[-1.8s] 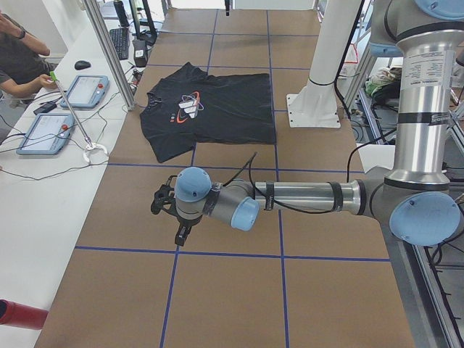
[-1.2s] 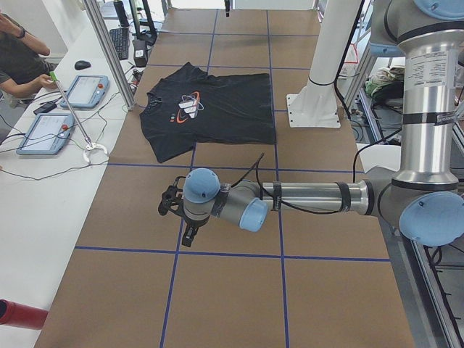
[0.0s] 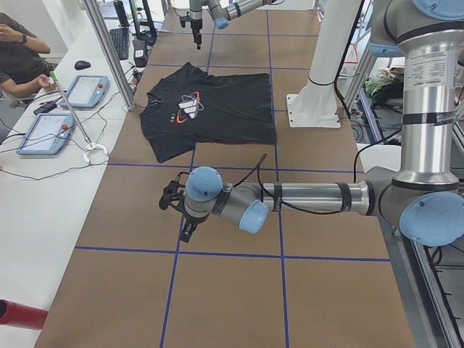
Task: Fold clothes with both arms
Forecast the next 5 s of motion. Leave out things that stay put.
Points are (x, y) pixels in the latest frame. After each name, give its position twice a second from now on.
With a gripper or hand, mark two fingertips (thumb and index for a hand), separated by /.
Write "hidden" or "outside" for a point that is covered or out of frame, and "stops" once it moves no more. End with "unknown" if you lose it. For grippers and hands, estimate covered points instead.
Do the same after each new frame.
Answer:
hand on the left: (1, 27)/(0, 32) (14, 59)/(12, 66) (26, 89)/(23, 97) (27, 89)/(27, 98) (29, 89)/(28, 98) (29, 89)/(27, 97) (28, 88)/(25, 96) (26, 87)/(24, 95) (25, 87)/(22, 95) (24, 86)/(20, 94) (24, 82)/(20, 90)
hand on the right: (50, 80)/(55, 86) (53, 73)/(57, 78) (56, 66)/(59, 71) stops
robot's left gripper: (187, 235)/(199, 211) (186, 233)/(198, 210) (185, 231)/(198, 209) (185, 230)/(197, 208) (185, 229)/(198, 207) (187, 225)/(200, 203) stops
robot's right gripper: (200, 49)/(197, 43) (189, 56)/(186, 50) (187, 57)/(185, 50) (187, 61)/(185, 54) (188, 62)/(187, 56) (191, 64)/(190, 58) (191, 64)/(190, 62) (188, 63)/(188, 63) (188, 63)/(188, 63) (183, 75)/(183, 75) (182, 83)/(182, 83)

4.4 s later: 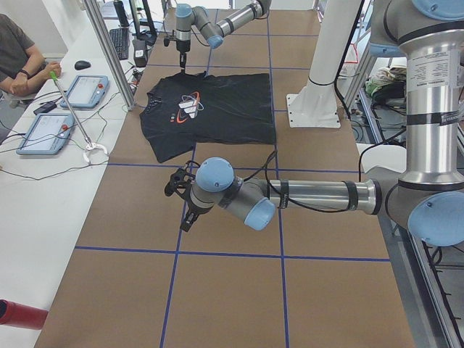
hand on the left: (24, 87)/(20, 95) (24, 83)/(20, 91) (24, 79)/(20, 87) stops
robot's left gripper: (187, 224)/(200, 202) (187, 223)/(200, 202) (183, 218)/(198, 197) (185, 191)/(196, 170) (180, 165)/(189, 147) (165, 162)/(174, 146) (164, 160)/(172, 146) (163, 161)/(169, 150) (160, 164)/(165, 154) stops
robot's right gripper: (184, 73)/(184, 73) (182, 83)/(182, 82) (183, 86)/(183, 85) (187, 82)/(189, 76) (202, 74)/(204, 67) (216, 63)/(218, 57) stops

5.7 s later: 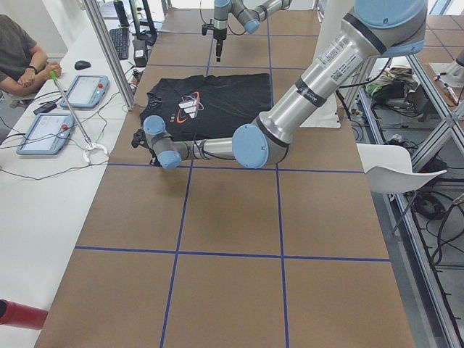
hand on the left: (23, 77)/(19, 85) (23, 77)/(19, 85) (23, 77)/(19, 85) (23, 77)/(19, 85) (23, 77)/(19, 85) (23, 77)/(19, 85) (32, 74)/(30, 81) (44, 70)/(44, 76) (49, 69)/(50, 74) (48, 70)/(49, 76) (48, 71)/(47, 78)
hand on the right: (57, 66)/(60, 71) (57, 66)/(60, 71) (57, 66)/(60, 71) (57, 66)/(60, 71) (57, 66)/(60, 71) (57, 66)/(60, 71) (54, 61)/(57, 66) (50, 55)/(53, 59) (45, 50)/(49, 55) (40, 46)/(43, 51) (34, 41)/(38, 47)
robot's left gripper: (159, 163)/(162, 157) (159, 163)/(161, 159) (160, 159)/(160, 159) (161, 134)/(161, 134) (165, 110)/(165, 110) (164, 109)/(164, 109) (169, 106)/(170, 97) (180, 104)/(182, 88) (195, 106)/(197, 88) (206, 109)/(208, 90) (207, 106)/(210, 87)
robot's right gripper: (219, 61)/(220, 54) (220, 61)/(221, 55) (220, 62)/(221, 55) (221, 62)/(221, 55) (221, 61)/(222, 54) (221, 61)/(222, 55) (221, 61)/(222, 55) (221, 61)/(225, 55) (233, 66)/(242, 62) (250, 69)/(259, 65) (259, 70)/(266, 66)

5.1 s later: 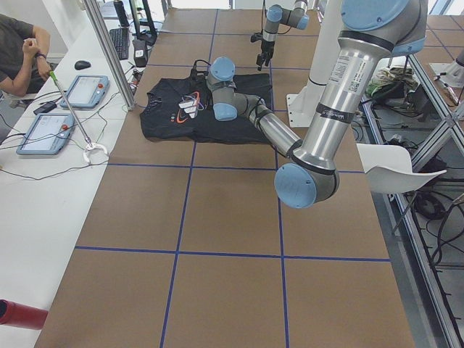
hand on the right: (33, 41)/(37, 46) (27, 41)/(33, 47) (26, 45)/(33, 51) (37, 57)/(42, 61) (48, 68)/(51, 72) outside outside outside outside outside outside
robot's left gripper: (207, 105)/(210, 87) (208, 105)/(211, 86) (209, 106)/(211, 87) (209, 106)/(212, 87) (211, 106)/(213, 87) (224, 105)/(224, 86) (247, 116)/(244, 97) (260, 132)/(256, 116) (264, 140)/(260, 126) (271, 143)/(267, 131) (273, 145)/(269, 134)
robot's right gripper: (260, 70)/(267, 66) (264, 74)/(270, 70) (265, 76)/(271, 71) (267, 75)/(269, 74) (268, 73)/(268, 73) (273, 70)/(273, 70) stops

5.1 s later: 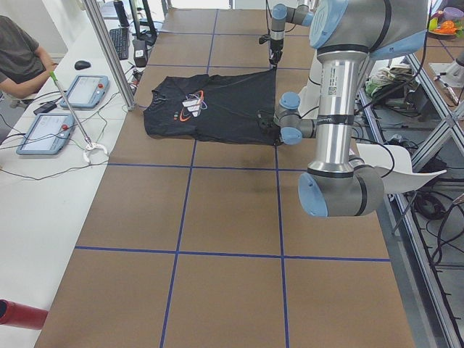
black printed T-shirt: (212, 107) (212, 107) (212, 107) (212, 107) (212, 107) (212, 107) (217, 104) (221, 101) (215, 101) (209, 101) (203, 101)
robot's left gripper: (273, 145)/(270, 134) (273, 145)/(270, 136) (274, 147)/(271, 138) (277, 146)/(273, 138) (277, 145)/(274, 139) (276, 137)/(276, 137) (280, 127)/(280, 127) (286, 115)/(285, 115) (276, 98)/(275, 98) (239, 102)/(239, 102) (212, 107)/(212, 107)
robot's right gripper: (275, 70)/(276, 69) (275, 70)/(276, 69) (275, 70)/(275, 69) (275, 69)/(275, 69) (275, 69)/(275, 69) (275, 69)/(275, 69) (276, 65)/(276, 65) (280, 57)/(280, 57) (269, 52)/(269, 52) (242, 49)/(243, 49) (216, 45)/(216, 45)

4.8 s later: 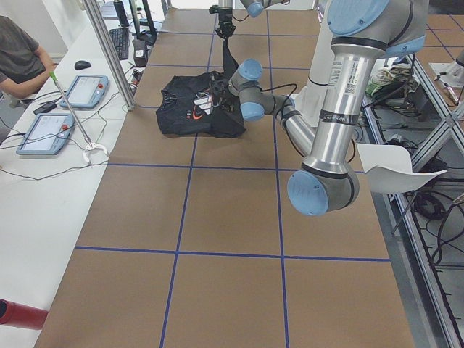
black printed T-shirt: (205, 101) (200, 100) (196, 100) (194, 102) stops
robot's left gripper: (221, 106)/(221, 106) (194, 113)/(194, 113) (173, 123)/(173, 123) (165, 130)/(165, 129) (165, 136)/(163, 126) stops
robot's right gripper: (225, 45)/(226, 45) (201, 47)/(201, 47) (189, 52)/(190, 52) (187, 62)/(187, 61) (182, 64)/(188, 61) (195, 64)/(203, 61) (213, 66)/(222, 65) (220, 69)/(228, 68) (222, 70)/(229, 69) (223, 71)/(228, 70) (226, 70)/(226, 70)

